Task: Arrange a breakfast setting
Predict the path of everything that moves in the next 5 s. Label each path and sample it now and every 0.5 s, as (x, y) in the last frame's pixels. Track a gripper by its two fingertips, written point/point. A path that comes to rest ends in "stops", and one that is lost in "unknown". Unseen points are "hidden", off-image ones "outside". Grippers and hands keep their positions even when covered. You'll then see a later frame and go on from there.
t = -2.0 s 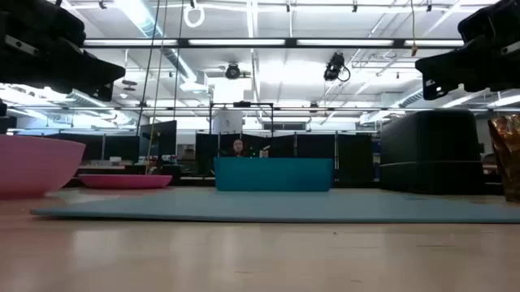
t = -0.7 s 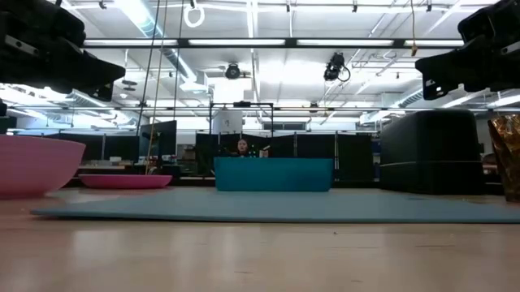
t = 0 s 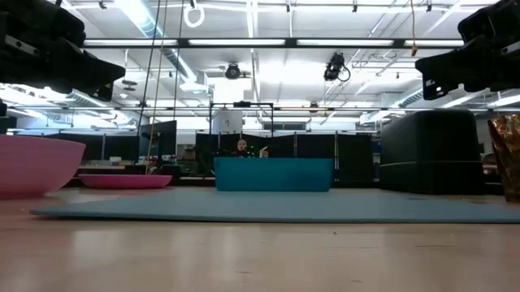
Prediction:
robot's left gripper: (126, 75)/(125, 74) (126, 75)/(125, 74) (126, 75)/(125, 74) (126, 75)/(125, 74) (126, 75)/(125, 74) (126, 75)/(125, 74) (126, 73)/(125, 72) (132, 30)/(131, 30) (111, 60)/(111, 60) (47, 96)/(46, 94) (49, 128)/(56, 128)
robot's right gripper: (416, 66)/(414, 67) (416, 66)/(414, 67) (416, 66)/(414, 67) (416, 66)/(414, 67) (416, 66)/(414, 67) (416, 66)/(414, 67) (416, 66)/(414, 67) (416, 66)/(414, 67) (416, 66)/(414, 67) (415, 65)/(414, 66) (415, 42)/(414, 43)

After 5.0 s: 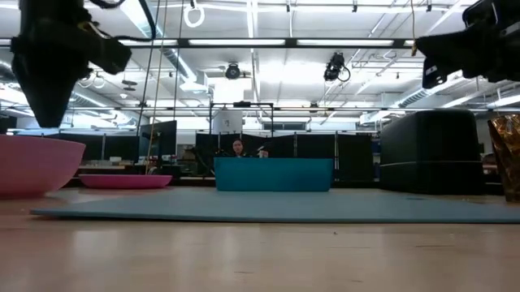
pink bowl: (18, 165) (18, 165) (34, 141) (209, 112) (282, 145) (280, 159) (287, 163) stops
pink plate: (125, 181) (125, 181) (125, 181) (125, 181) (125, 181) (125, 181) (125, 181) (125, 181) (125, 181) (125, 181) (122, 165)
robot's left gripper: (49, 128)/(56, 128) (30, 154)/(38, 159) (37, 145)/(37, 146) (216, 83)/(215, 83) (275, 142)/(274, 142) (253, 148)/(252, 148) (232, 123)/(221, 120) (149, 121)/(151, 124) (141, 163)/(148, 167) (130, 185)/(134, 188) (132, 179)/(132, 179)
robot's right gripper: (415, 42)/(414, 43) (421, 28)/(419, 29) outside (405, 16)/(403, 17) (402, 60)/(400, 61) (396, 73)/(391, 77) (397, 77)/(385, 85) (406, 62)/(392, 72) (393, 64)/(382, 76) (381, 66)/(371, 77) (378, 57)/(368, 69)

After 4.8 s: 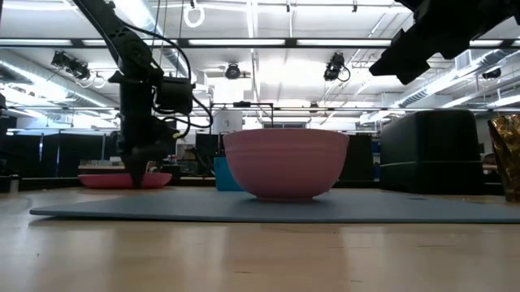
pink plate: (125, 180) (118, 144) (112, 107) (95, 115) (114, 118) (119, 165) (119, 192) stops
robot's left gripper: (136, 184)/(137, 184) (133, 147)/(133, 147) (84, 89)/(82, 88) (10, 77)/(4, 75) outside (29, 133)/(5, 131) (53, 89)/(24, 80) (169, 17)/(159, 8) (204, 27)/(198, 21) (241, 41)/(240, 37) (261, 21)/(260, 16)
robot's right gripper: (380, 61)/(370, 73) (366, 62)/(359, 71) (354, 69)/(349, 75) (357, 12)/(351, 21) (360, 33)/(353, 43) (369, 90)/(360, 94) (369, 112)/(360, 114) (359, 157)/(357, 158) (380, 135)/(375, 136) (435, 76)/(428, 81) outside

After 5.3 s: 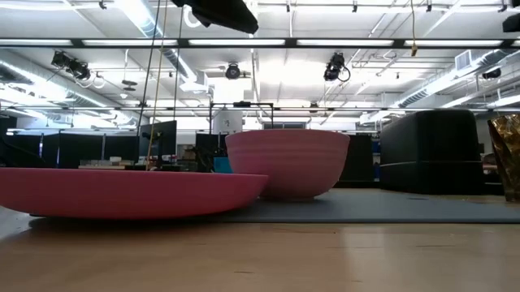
robot's left gripper: (254, 30)/(253, 26) (253, 33)/(251, 29) (253, 33)/(252, 29) (253, 32)/(252, 28) (254, 32)/(252, 27) (253, 33)/(251, 29) (249, 34)/(247, 30) (249, 34)/(247, 30) (248, 34)/(247, 30) (245, 41)/(244, 37) (247, 46)/(245, 43)
robot's right gripper: outside outside outside outside outside outside outside outside outside outside/(512, 96) (505, 100)/outside

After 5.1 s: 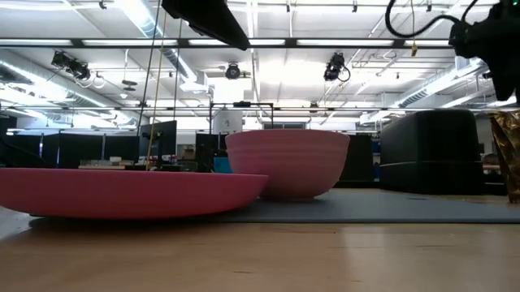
robot's left gripper: (246, 46)/(244, 43) (237, 56)/(235, 54) (235, 57)/(232, 56) (234, 55)/(231, 53) (234, 56)/(231, 54) (234, 56)/(231, 54) (278, 5)/outside outside outside outside outside
robot's right gripper: (505, 103)/outside (476, 116)/(515, 115) (486, 125)/outside (479, 124)/(507, 124) (482, 119)/(505, 118) (455, 73)/(472, 77) (418, 9)/(423, 23) outside outside outside outside

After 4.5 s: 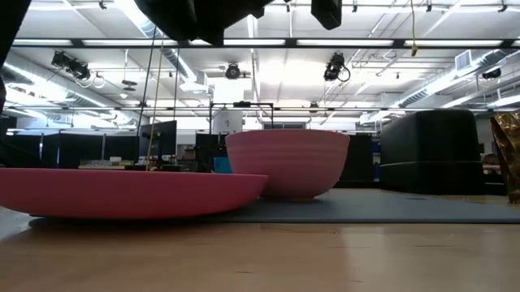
iridescent metal spoon: hidden hidden hidden (366, 2) hidden hidden hidden (416, 69) (413, 150) (405, 181) (403, 184)
robot's left gripper: outside outside outside outside outside outside (302, 51)/(309, 34) (231, 33)/(229, 15) outside outside outside
robot's right gripper: outside outside outside/(393, 26) outside/(356, 19) (357, 2)/(357, 6) outside (408, 25)/(408, 26) (460, 52)/(462, 53) (440, 149)/(441, 150) (428, 186)/(430, 187) (417, 190)/(424, 195)

